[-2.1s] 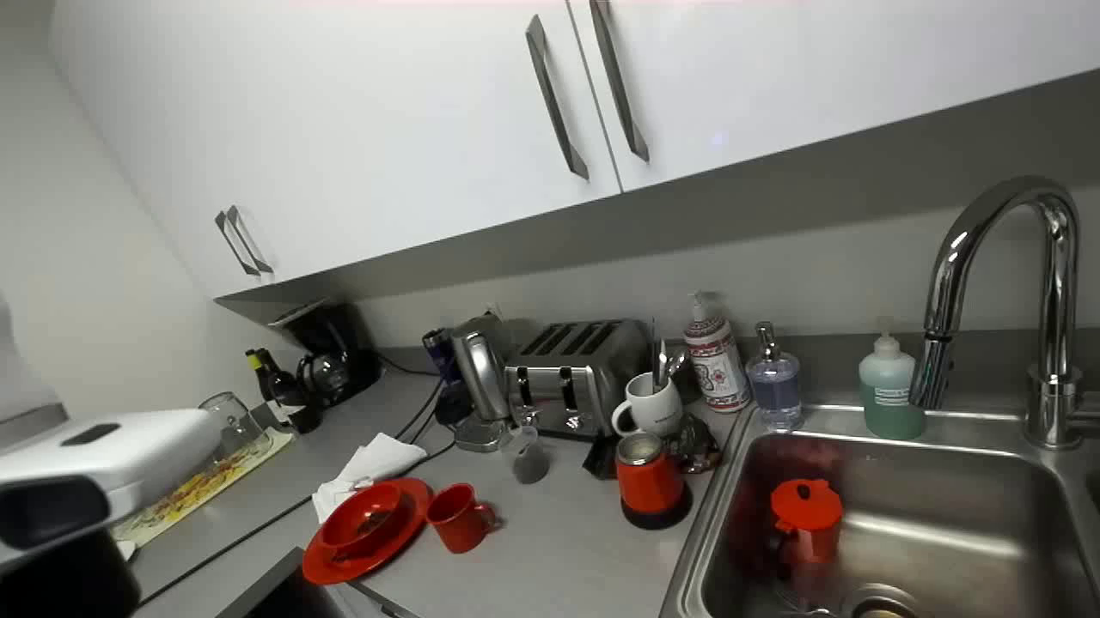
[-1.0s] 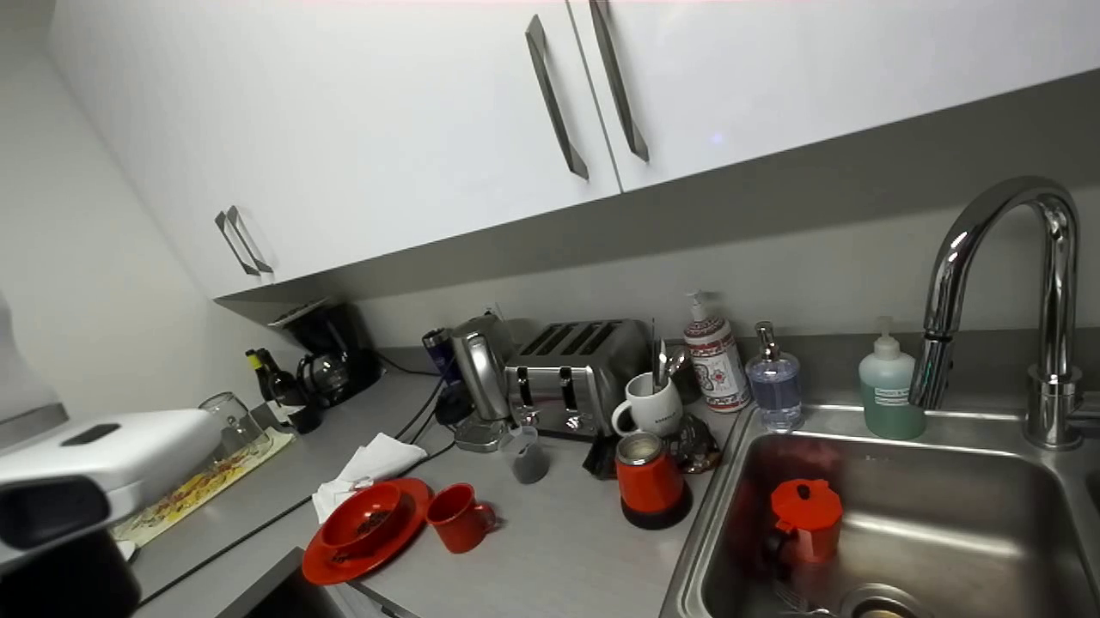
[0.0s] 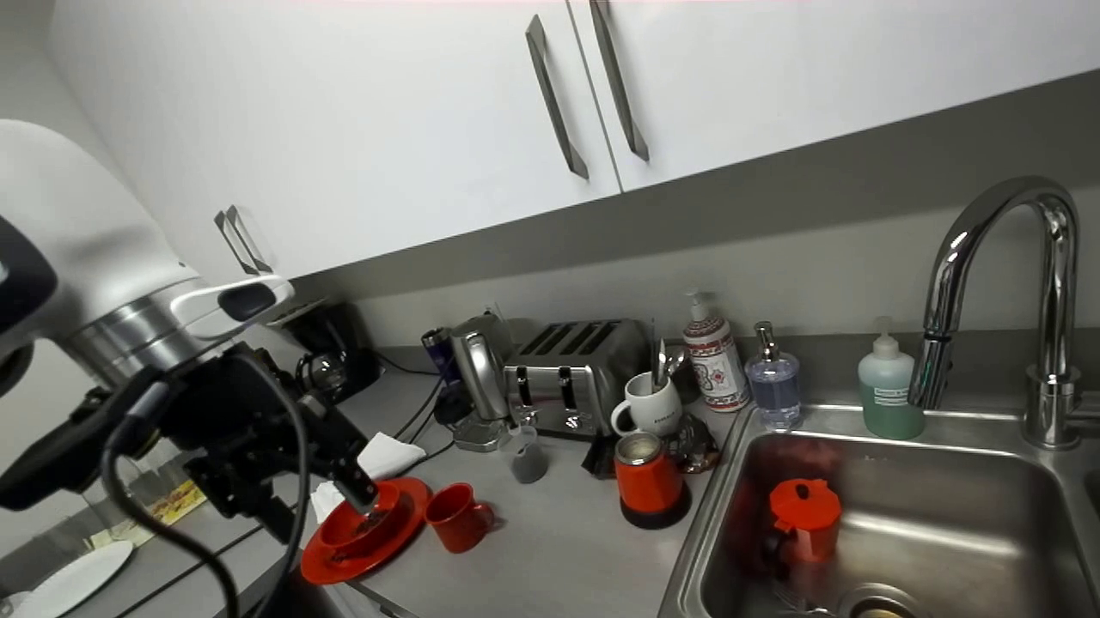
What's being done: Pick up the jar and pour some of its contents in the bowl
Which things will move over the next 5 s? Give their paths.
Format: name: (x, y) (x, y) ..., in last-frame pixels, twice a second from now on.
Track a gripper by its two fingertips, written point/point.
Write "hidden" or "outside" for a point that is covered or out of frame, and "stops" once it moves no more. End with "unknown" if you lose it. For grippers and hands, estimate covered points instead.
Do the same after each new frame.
gripper: (375, 509)/(305, 538) (425, 426)/(367, 461) (448, 403)/(394, 432) (474, 405)/(423, 430) (496, 399)/(452, 422) (500, 407)/(457, 428) (502, 407)/(459, 428) (495, 421)/(451, 440) (493, 381)/(451, 402) (503, 377)/(462, 395) (513, 387)/(472, 404)

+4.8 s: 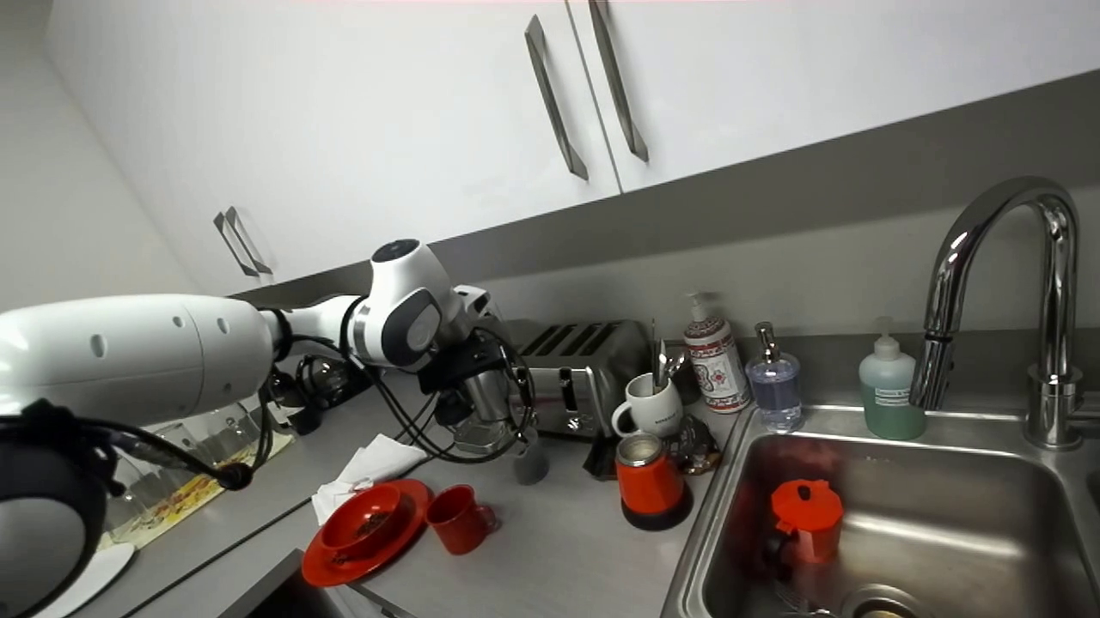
small clear jar with dark contents: (524, 453) (524, 453) (524, 453) (524, 453) (524, 453) (524, 453) (524, 453) (524, 453) (524, 450) (519, 439) (508, 428)
gripper: (510, 381)/(469, 398) (514, 399)/(474, 415) (516, 412)/(475, 426) (513, 429)/(472, 441) (515, 452)/(473, 463) (519, 451)/(478, 462) (510, 451)/(493, 456) (504, 445)/(502, 446) (505, 440)/(503, 440) (503, 425)/(501, 426) (495, 418)/(493, 418)

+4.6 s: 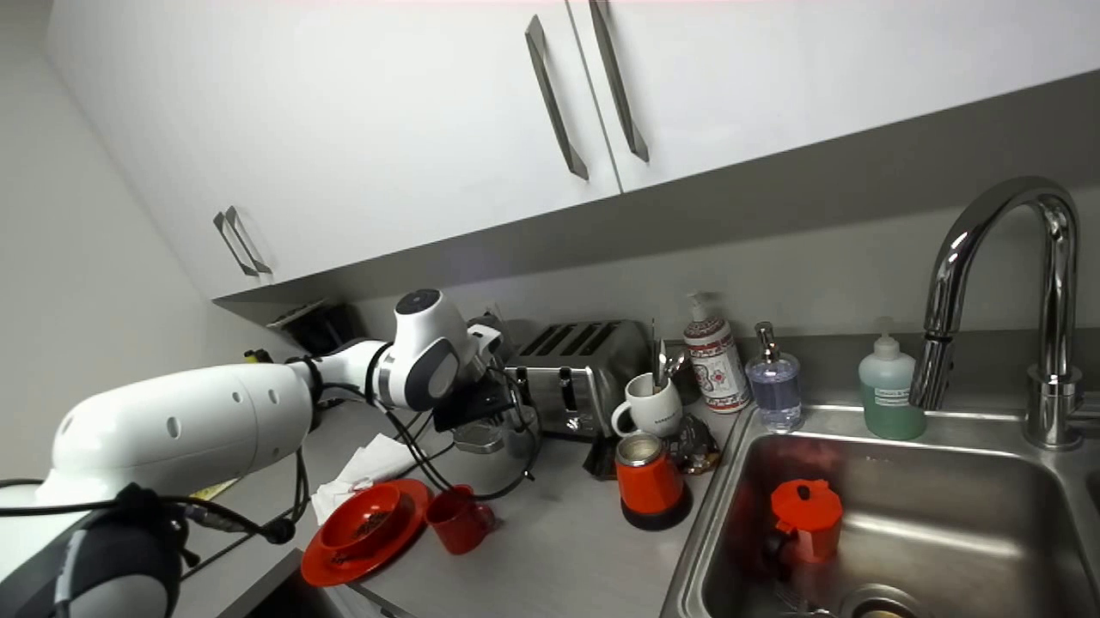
small clear jar with dark contents: (517, 436) (506, 427) (495, 417) (473, 403) (447, 400) (428, 402) (404, 405) (381, 419) (374, 426) (367, 433) (354, 445)
gripper: (502, 423)/(500, 424) (493, 416)/(491, 417) (480, 406)/(479, 407) (458, 391)/(457, 392) (426, 388)/(425, 389) (410, 393)/(409, 394) (383, 393)/(381, 394) (358, 412)/(356, 413) (353, 419)/(351, 420) (341, 425)/(340, 426) (331, 432)/(329, 433)

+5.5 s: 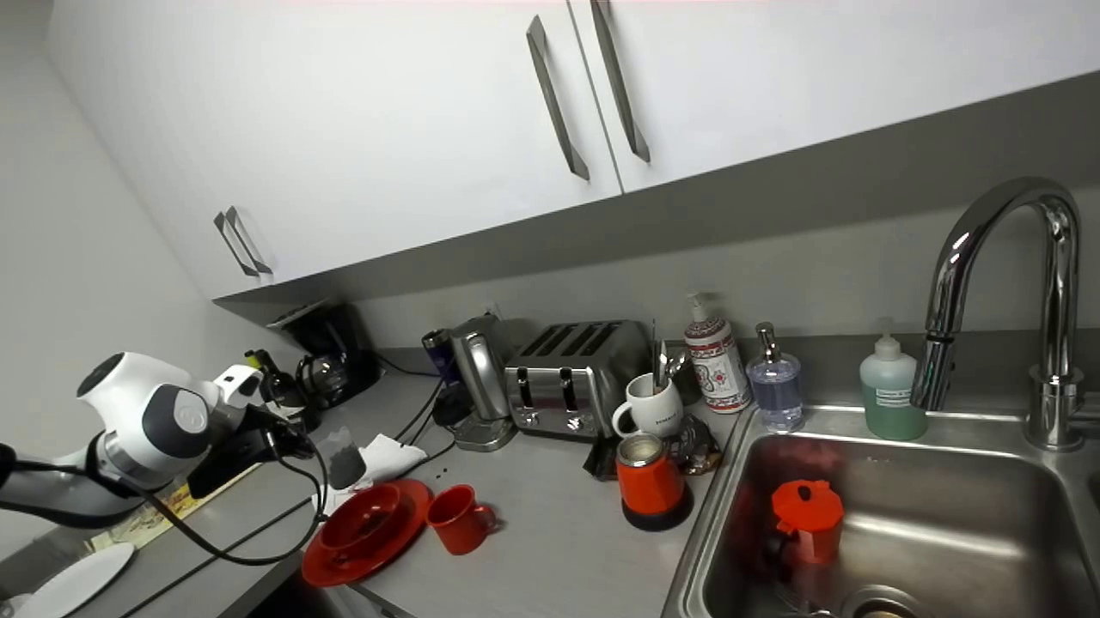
gripper: (313, 451)/(312, 452) (293, 452)/(292, 453) (299, 443)/(297, 444) (309, 440)/(307, 441) (311, 440)/(309, 440) (316, 438)/(314, 438) (317, 439)/(315, 439) (305, 436)/(303, 436) (305, 430)/(303, 429) (302, 431)/(300, 431) (299, 439)/(297, 438)

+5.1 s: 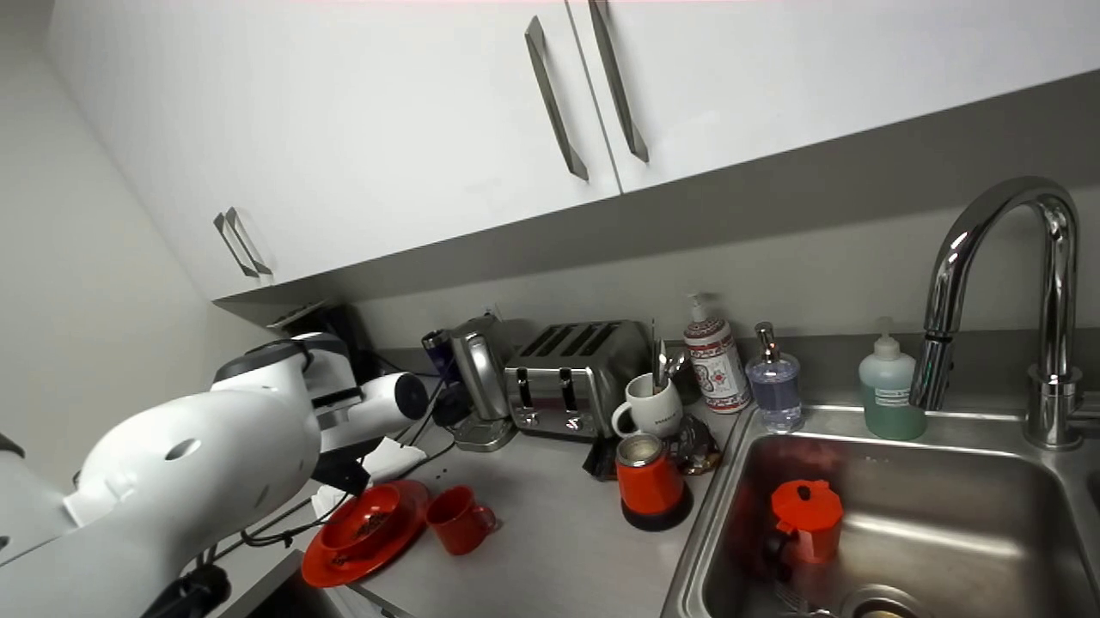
gripper: (298, 441)/(296, 440) (296, 449)/(294, 449) (294, 455)/(292, 454) (290, 455)/(288, 454) (284, 452)/(282, 451) (274, 450)/(272, 449) (276, 448)/(274, 446) (278, 444)/(277, 443) (280, 441)/(279, 440) (288, 444)/(286, 442) (293, 457)/(291, 456)

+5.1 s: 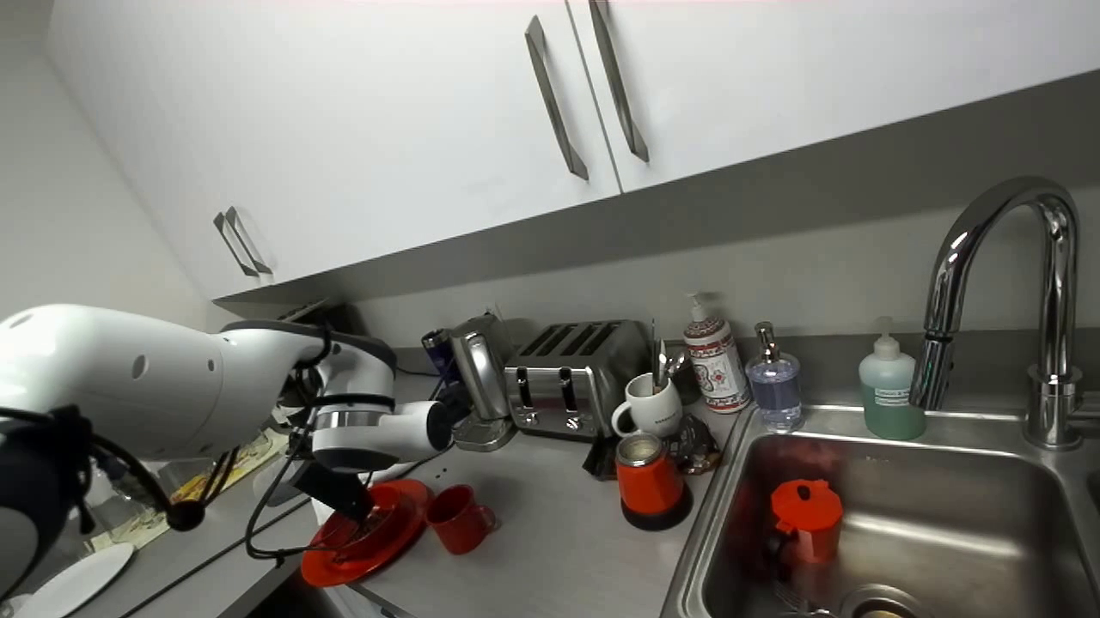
small clear jar with dark contents: (285, 481) (297, 485) (310, 471) (335, 460) (364, 454) (393, 448) (410, 442) (408, 436) stops
gripper: (293, 459)/(291, 458) (295, 464)/(293, 464) (303, 449)/(301, 449) (321, 440)/(319, 440) (350, 433)/(348, 433) (377, 429)/(375, 429) (395, 426)/(394, 426) (386, 414)/(384, 414) stops

